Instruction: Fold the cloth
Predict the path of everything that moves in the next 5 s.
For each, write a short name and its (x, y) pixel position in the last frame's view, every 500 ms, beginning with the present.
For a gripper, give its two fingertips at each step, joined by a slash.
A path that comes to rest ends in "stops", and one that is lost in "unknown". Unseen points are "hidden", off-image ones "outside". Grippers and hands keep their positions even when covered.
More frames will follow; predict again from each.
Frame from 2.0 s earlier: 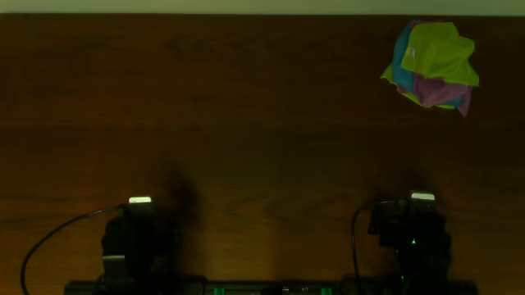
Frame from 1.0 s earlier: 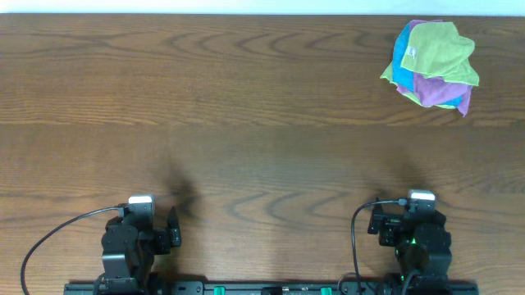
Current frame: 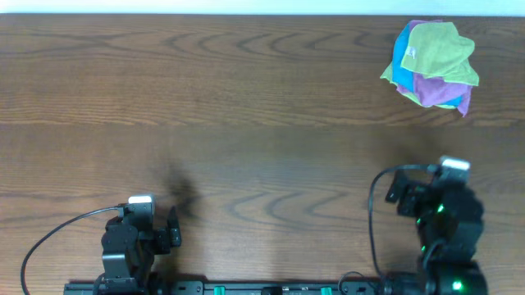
green cloth with white tag: (439, 53) (439, 53) (439, 53) (439, 53) (439, 53) (439, 53) (439, 53) (439, 55) (439, 60) (439, 63) (417, 65)
robot's right gripper: (399, 167)/(446, 176) (420, 122)/(466, 135) (438, 84)/(482, 99) (441, 53)/(484, 66) (449, 47)/(490, 65) (437, 48)/(473, 65) (434, 41)/(468, 59) (434, 45)/(461, 59) (443, 61)/(443, 61) (445, 58)/(445, 58) (419, 49)/(419, 49)

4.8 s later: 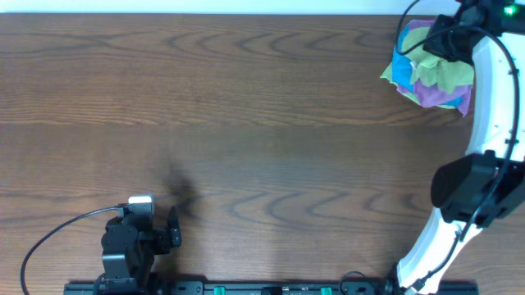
green cloth with white tag: (439, 63) (383, 68) (344, 71) (316, 73) (287, 75) (284, 102) (279, 127) (277, 129) (276, 133) stops
robot's left gripper: (140, 204)/(178, 205) (140, 204)/(178, 205) (140, 204)/(178, 205) (140, 204)/(178, 205) (140, 204)/(178, 205) (140, 204)/(178, 205) (140, 204)/(178, 205) (140, 204)/(178, 205) (153, 195)/(190, 201) (166, 186)/(199, 192) (181, 156)/(210, 156)
robot's right gripper: (434, 48)/(434, 48) (390, 53)/(390, 53) (340, 52)/(340, 52) (325, 45)/(325, 45) (294, 70)/(294, 70) (301, 104)/(301, 104) (276, 124)/(276, 124) (278, 126)/(278, 126) (254, 131)/(291, 118) (279, 114)/(316, 114) (286, 104)/(322, 116)

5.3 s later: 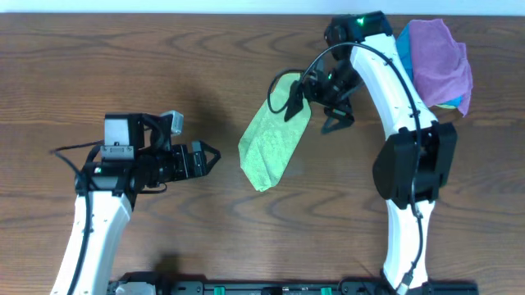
green cloth with white tag: (276, 134) (276, 134) (276, 134) (276, 134) (276, 134) (276, 134) (276, 134) (282, 138) (299, 142) (311, 146) (322, 148)
robot's left gripper: (194, 156)/(220, 155) (203, 168)/(231, 164) (220, 167)/(247, 164) (230, 168)/(258, 165) (232, 166)/(260, 159) (232, 165)/(260, 158) (232, 165)/(260, 158) (231, 168)/(259, 160) (232, 168)/(260, 161) (244, 176)/(273, 172) (248, 179)/(277, 173)
robot's right gripper: (288, 121)/(323, 133) (336, 147)/(372, 161) (313, 171)/(339, 183) (287, 152)/(311, 161) (276, 149)/(299, 158) (272, 153)/(292, 161) (277, 159)/(279, 160) (298, 156)/(298, 156) (329, 159)/(329, 159) (352, 155)/(352, 155) (354, 147)/(384, 159)

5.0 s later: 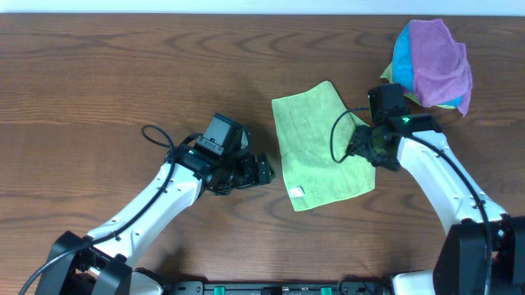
robot's left gripper: (248, 179)/(277, 173) (256, 180)/(284, 172) (267, 185)/(295, 177) (267, 185)/(295, 177) (267, 185)/(295, 176) (267, 185)/(295, 177) (268, 192)/(296, 183) (282, 204)/(309, 193) (284, 207)/(309, 192) (292, 207)/(316, 189) (299, 204)/(309, 195)
robot's right gripper: (354, 147)/(384, 159) (364, 171)/(403, 192) (361, 180)/(391, 202) (354, 180)/(374, 197) (355, 175)/(372, 190) (363, 181)/(363, 181) (357, 187)/(357, 187) (356, 183)/(356, 183) stops

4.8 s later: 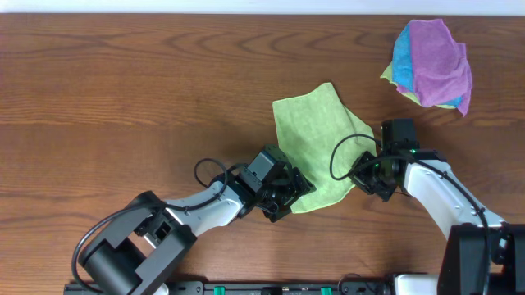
green cloth with white tag: (321, 147) (321, 147) (316, 143) (310, 142) stops
robot's left gripper: (296, 207)/(315, 190) (302, 199)/(303, 199) (263, 179)/(263, 179) (256, 186)/(259, 184) (263, 194)/(273, 187) (271, 183)/(271, 182) (250, 175)/(251, 174) (245, 174)/(245, 174) stops
robot's right gripper: (354, 181)/(354, 181) (354, 180)/(354, 180) (340, 183)/(340, 183) (318, 181)/(318, 181) (317, 181)/(317, 181) (317, 181)/(317, 181) (319, 181)/(322, 182) (328, 195)/(332, 197) (337, 201)/(356, 211) (333, 196)/(350, 206) (332, 192)/(343, 199)

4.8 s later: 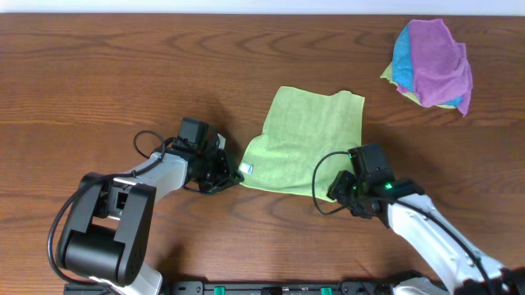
green cloth with white tag: (308, 143) (306, 141) (307, 143) (312, 153) (315, 161) stops
robot's left gripper: (244, 176)/(245, 175) (242, 175)/(243, 175) (237, 174)/(237, 174) (236, 176)/(237, 175) (236, 176)/(236, 176) (229, 177)/(231, 176) (227, 179)/(233, 176) (231, 173)/(239, 171) (239, 174)/(247, 173) (238, 182)/(244, 180) (244, 188)/(252, 185)
robot's right gripper: (330, 189)/(347, 199) (337, 196)/(337, 196) (339, 187)/(339, 187) (345, 207)/(354, 211) (349, 208)/(380, 225) (343, 207)/(366, 229) (337, 213)/(353, 232) (341, 217)/(341, 217) stops

